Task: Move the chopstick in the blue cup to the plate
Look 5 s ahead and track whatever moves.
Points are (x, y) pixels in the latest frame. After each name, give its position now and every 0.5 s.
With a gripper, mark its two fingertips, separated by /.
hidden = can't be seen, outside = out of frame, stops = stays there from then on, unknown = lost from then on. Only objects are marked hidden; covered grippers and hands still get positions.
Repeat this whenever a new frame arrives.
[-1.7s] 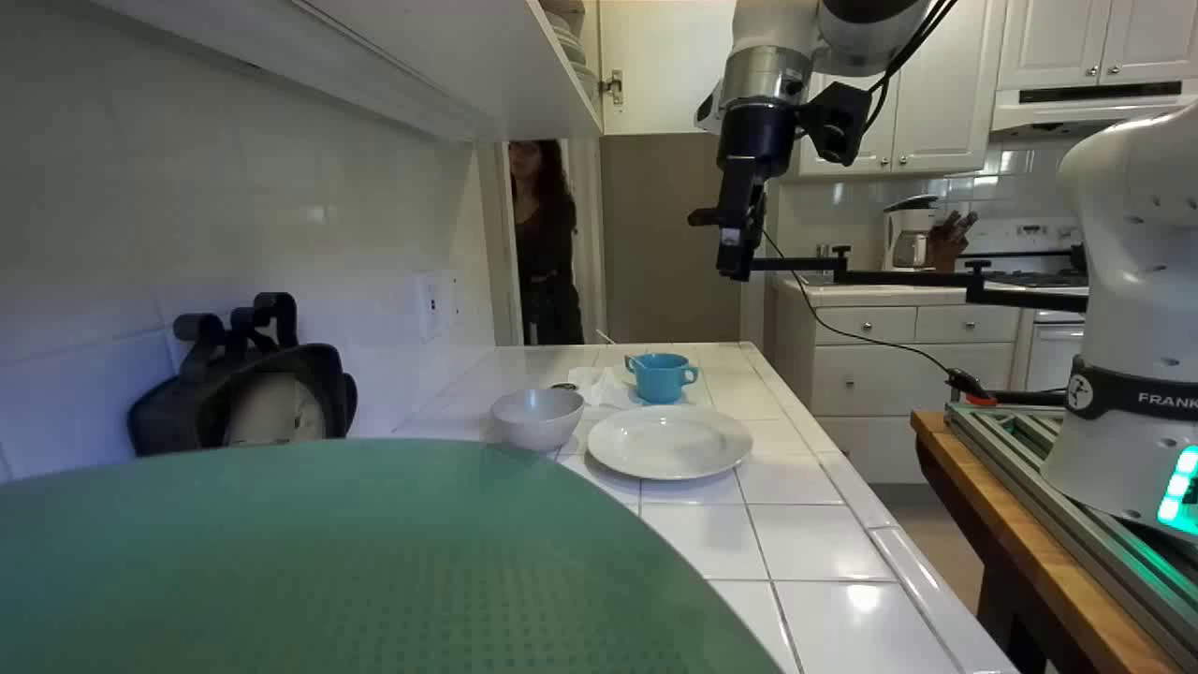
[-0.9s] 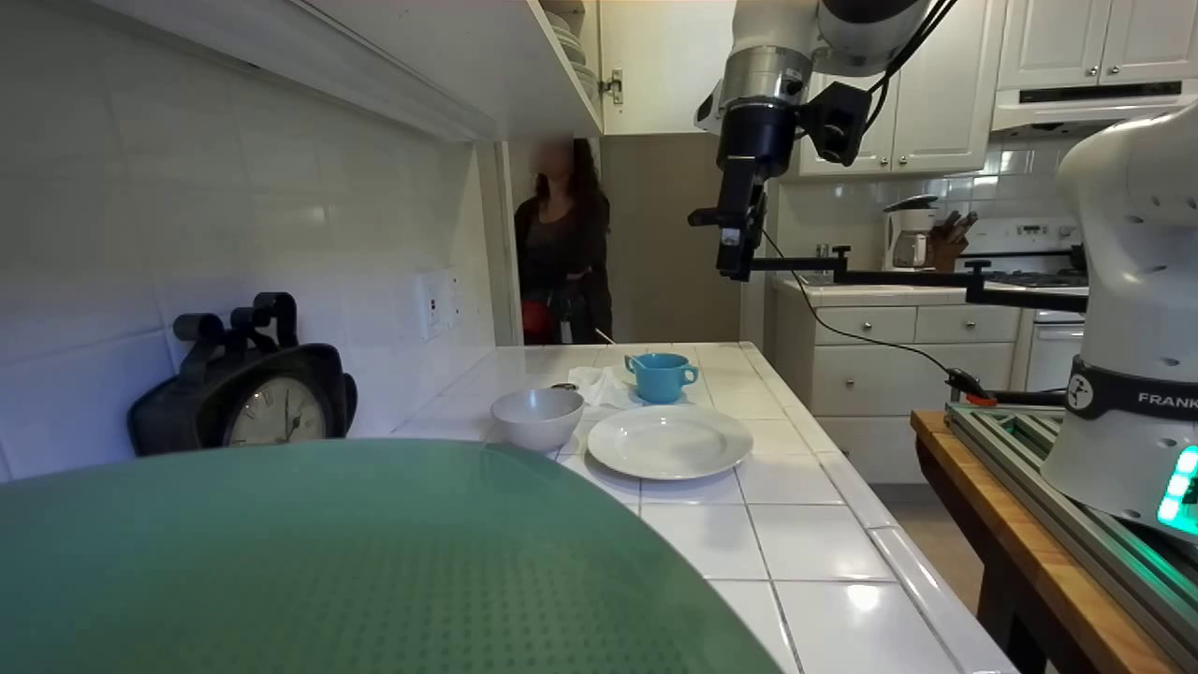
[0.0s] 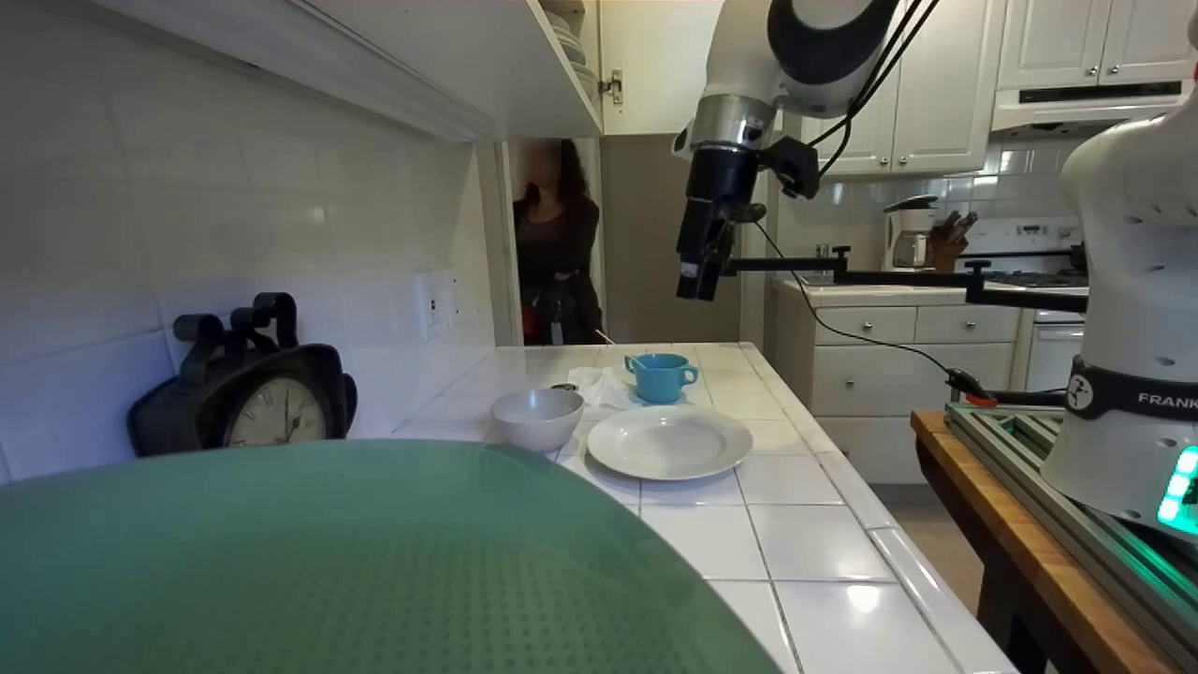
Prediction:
light wooden chopstick: (636, 363) (636, 363) (636, 363) (636, 363) (636, 363) (636, 363) (637, 363) (638, 363) (637, 357) (635, 346) (638, 330)
gripper: (703, 299)/(687, 299) (659, 306)/(636, 310) (632, 319)/(610, 331) (619, 322)/(596, 336) (618, 322)/(594, 336) (616, 327)/(594, 340) (610, 334)/(596, 343) (603, 336)/(600, 338) (602, 336)/(601, 337) (596, 322)/(595, 323) (597, 293)/(595, 294)

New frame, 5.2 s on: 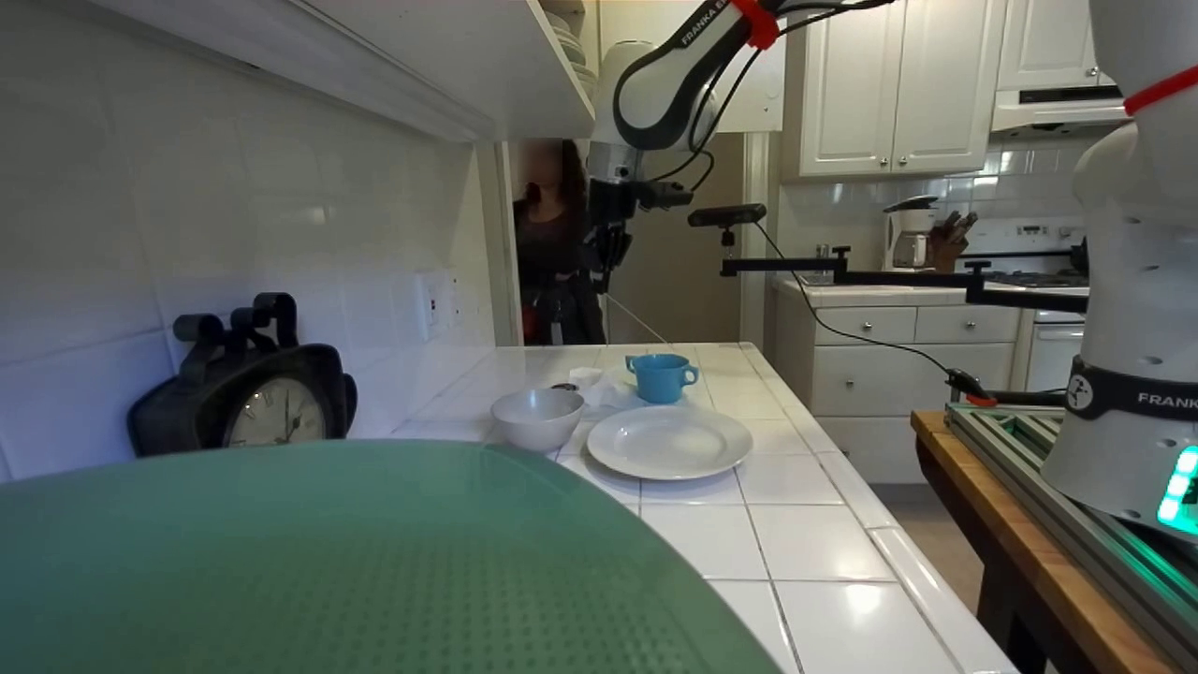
light wooden chopstick: (640, 322) (644, 327) (652, 347) (660, 368) (667, 391) (668, 417) (665, 430) (672, 429) stops
gripper: (600, 291)/(598, 292) (605, 303)/(602, 303) (619, 327)/(616, 328) (632, 348)/(629, 348) (634, 362)/(631, 362) (634, 379)/(631, 380) (638, 393)/(635, 393) (643, 397)/(635, 400) (645, 381)/(608, 389) (665, 326)/(623, 334) (688, 272)/(659, 276)

